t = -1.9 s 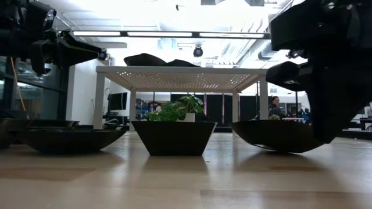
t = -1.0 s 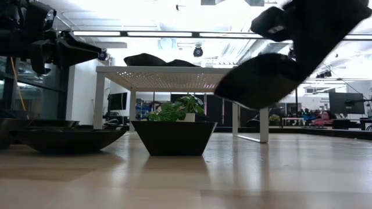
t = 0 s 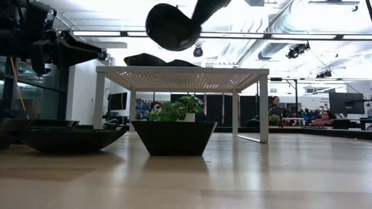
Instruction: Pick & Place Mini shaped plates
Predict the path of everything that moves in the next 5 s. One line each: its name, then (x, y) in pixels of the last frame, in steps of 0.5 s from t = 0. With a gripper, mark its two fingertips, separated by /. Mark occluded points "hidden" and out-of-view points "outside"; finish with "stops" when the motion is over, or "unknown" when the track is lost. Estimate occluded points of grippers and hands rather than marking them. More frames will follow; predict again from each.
black round plate: (173, 27) (159, 32) (149, 37) (149, 44) (148, 48) (148, 50) (149, 54) (149, 63) stops
robot's right gripper: (192, 29)/(192, 29) (165, 24)/(165, 24) (153, 37)/(153, 37) (154, 43)/(154, 43) (152, 45)/(152, 45) (153, 47)/(153, 47) (153, 47)/(156, 48) (152, 46)/(157, 48) (154, 37)/(158, 41) (202, 42)/(198, 48) (201, 56)/(193, 65)

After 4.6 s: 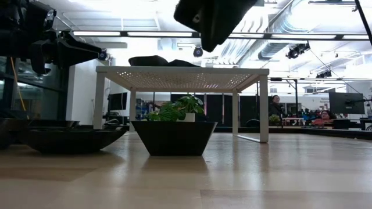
black square bowl: (174, 138) (174, 138) (174, 138) (174, 138) (174, 138) (174, 138) (174, 138) (171, 129) (165, 104) (153, 55) (157, 27)
robot's right gripper: (213, 44)/(206, 50) (204, 68)/(196, 76) (225, 93)/(196, 96) (235, 110)/(202, 103) (225, 142)/(195, 131) (215, 139)/(200, 134) (212, 138)/(204, 135) (207, 135)/(206, 135) (196, 109)/(195, 109) (173, 59)/(173, 59) (169, 25)/(169, 25)

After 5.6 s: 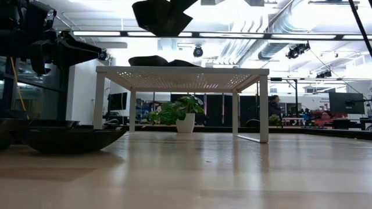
black square bowl: (162, 17) (178, 19) (188, 19) (193, 27) (192, 37) (185, 46) (180, 55) (180, 59) (181, 59) (180, 62) (180, 66)
robot's right gripper: (172, 18)/(172, 18) (188, 19)/(188, 19) (198, 19)/(198, 19) (201, 26)/(201, 26) (201, 35)/(201, 35) (194, 45)/(194, 45) (188, 56)/(188, 56) (188, 59)/(188, 59) (188, 60)/(188, 59) stops

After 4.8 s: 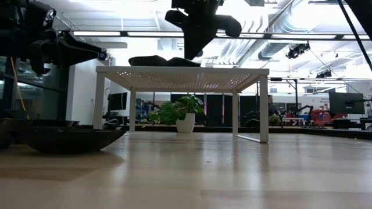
robot's right gripper: (190, 60)/(187, 59) (192, 56)/(186, 53) (191, 37)/(184, 35) (164, 25)/(153, 27) (120, 61)/(107, 59) (127, 114)/(112, 107) (127, 137)/(111, 128) (124, 137)/(111, 130) (118, 136)/(112, 133) (116, 135)/(114, 134) (115, 134)/(115, 134)

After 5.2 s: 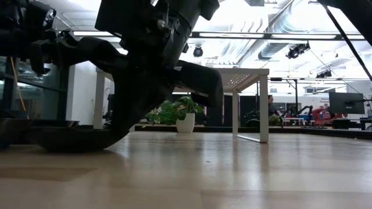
black shallow round plate: (76, 139) (77, 111) (93, 80) (106, 55) (112, 37) (128, 37) (142, 47) (144, 51) (147, 56) (148, 59) (148, 59)
robot's right gripper: (114, 134)/(114, 134) (114, 101)/(114, 101) (127, 73)/(127, 73) (126, 49)/(126, 49) (119, 33)/(119, 33) (131, 33)/(131, 33) (140, 41)/(140, 41) (140, 45)/(140, 45) (144, 50)/(144, 50) (146, 53)/(146, 53) (147, 53)/(147, 53)

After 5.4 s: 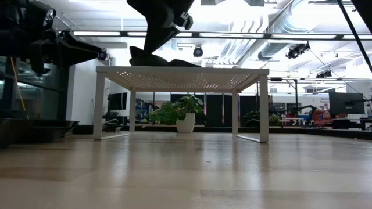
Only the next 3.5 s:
robot's right gripper: (147, 53)/(147, 53) (150, 52)/(150, 52) (148, 52)/(150, 51) (145, 46)/(150, 46) (129, 35)/(132, 37) (141, 42)/(142, 45) (151, 27)/(151, 31) (203, 39)/(203, 42)

